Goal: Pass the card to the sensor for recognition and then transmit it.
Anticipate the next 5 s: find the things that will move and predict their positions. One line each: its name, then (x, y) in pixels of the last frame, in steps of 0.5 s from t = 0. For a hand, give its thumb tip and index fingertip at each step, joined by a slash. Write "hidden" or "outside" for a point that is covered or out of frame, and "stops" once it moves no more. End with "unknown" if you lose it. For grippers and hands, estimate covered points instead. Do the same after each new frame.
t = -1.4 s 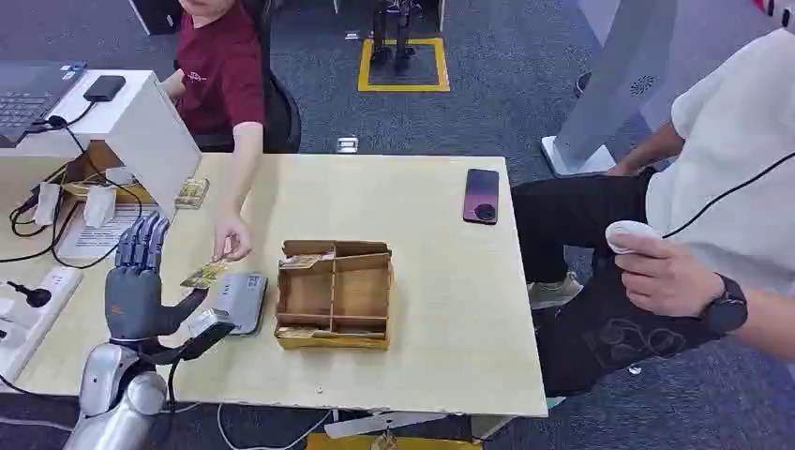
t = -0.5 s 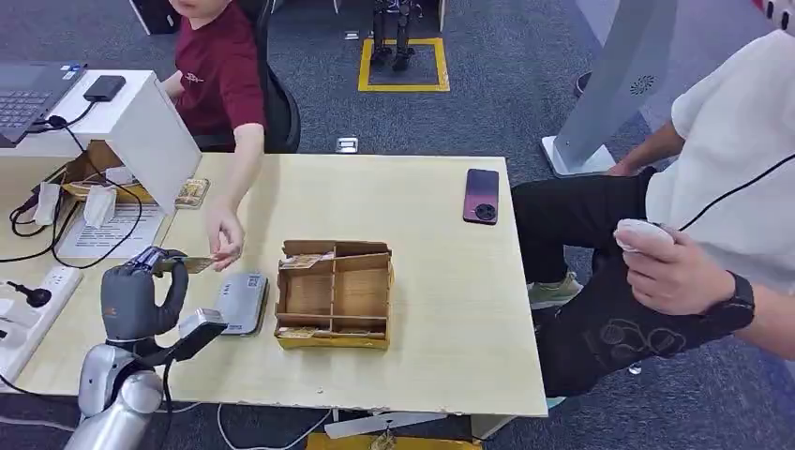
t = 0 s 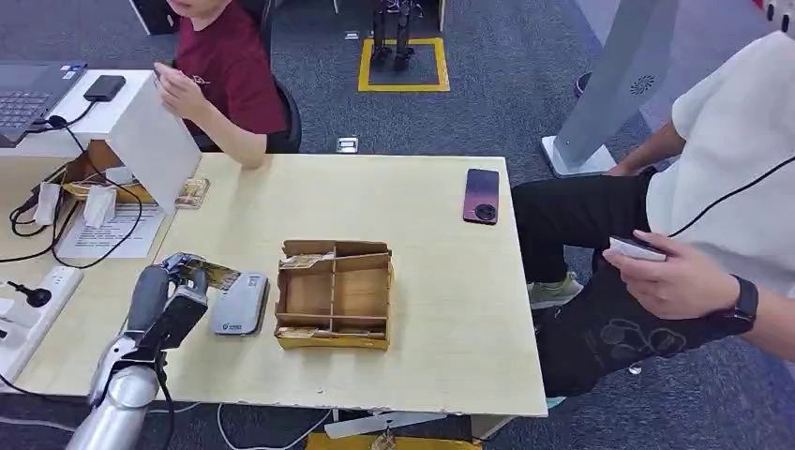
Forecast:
yellow printed card: (215, 275) (218, 279) (221, 283) (227, 288) (232, 292) (229, 291) (234, 277) (214, 234) (193, 217) (186, 212) (184, 210)
gray card reader: (238, 303) (238, 303) (238, 303) (238, 303) (238, 303) (239, 303) (253, 303) (260, 303) stops
white round controller: (638, 251) (628, 260) (618, 268) (609, 272) (601, 272) (611, 259) (641, 230) (618, 219) (603, 211) (631, 211) (679, 199)
robot hand: (200, 272)/(204, 261) (204, 275)/(205, 263) (209, 278)/(206, 266) (215, 282)/(210, 268) (220, 286)/(216, 270) (219, 286)/(219, 272) (227, 274)/(224, 264) (199, 233)/(190, 225) (176, 218)/(173, 207) (176, 218)/(171, 202) (190, 226)/(156, 190)
red-shirted person's right-side hand: (166, 72)/(155, 65) (165, 58)/(155, 59) (164, 43)/(154, 53) (162, 35)/(154, 49) (152, 35)/(144, 47) (139, 35)/(129, 46) (135, 35)/(125, 52) (155, 77)/(144, 92) (187, 174)/(201, 207) (197, 199)/(200, 227) (181, 157)/(171, 172)
white-shirted person's right-side hand with watch: (635, 232)/(604, 254) (624, 242)/(595, 264) (613, 252)/(586, 274) (603, 256)/(579, 279) (597, 256)/(573, 278) (612, 242)/(579, 261) (650, 212)/(605, 224) (631, 205)/(588, 213) (617, 199)/(575, 207) (648, 201)/(600, 206) (694, 191)/(650, 189)

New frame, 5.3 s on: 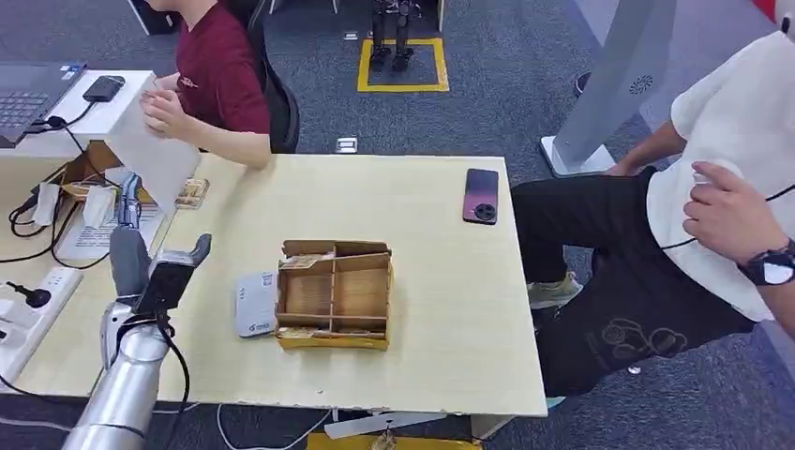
yellow printed card: hidden hidden (99, 45) (108, 55) (146, 134) (178, 190) hidden hidden (190, 194) stops
tan printed card: (302, 332) (302, 332) (302, 332) (302, 332) (302, 332) (302, 332) (297, 333) (301, 305) (306, 271) (288, 234) (216, 179)
white round controller: (717, 180) (696, 187) (674, 194) (656, 204) (646, 211) (645, 215) (650, 212) (656, 173) (647, 144) (586, 179) (588, 204)
robot hand: (206, 237)/(135, 177) (246, 289)/(214, 234) (286, 340)/(292, 292) (299, 356)/(319, 307) (295, 355)/(315, 303) (292, 353)/(311, 310) (284, 342)/(293, 323) (289, 306)/(293, 294) (295, 268)/(297, 256) (275, 229)/(278, 216) (213, 185)/(210, 164)
red-shirted person's right-side hand: (154, 90)/(142, 97) (135, 70)/(123, 75) (116, 51)/(105, 53) (113, 58)/(100, 60) (146, 132)/(135, 139) (170, 184)/(165, 199) (176, 191)/(173, 211) (179, 191)/(173, 208) (191, 187)/(187, 200) (229, 175)/(240, 186) (226, 175)/(218, 189)
red-shirted person's left-side hand: outside outside outside (93, 50)/(98, 61) (93, 53)/(103, 61) (97, 52)/(108, 59) (101, 47)/(112, 54) outside outside (209, 147)/(202, 152) outside
white-shirted person's right-side hand with watch: (724, 172)/(693, 165) (704, 177)/(673, 174) (684, 183)/(654, 182) (666, 191)/(635, 193) (656, 200)/(625, 206) (655, 208)/(624, 215) (660, 206)/(629, 212) (667, 163)/(633, 170) (659, 131)/(621, 140) (601, 170)/(562, 181) (605, 195)/(565, 207)

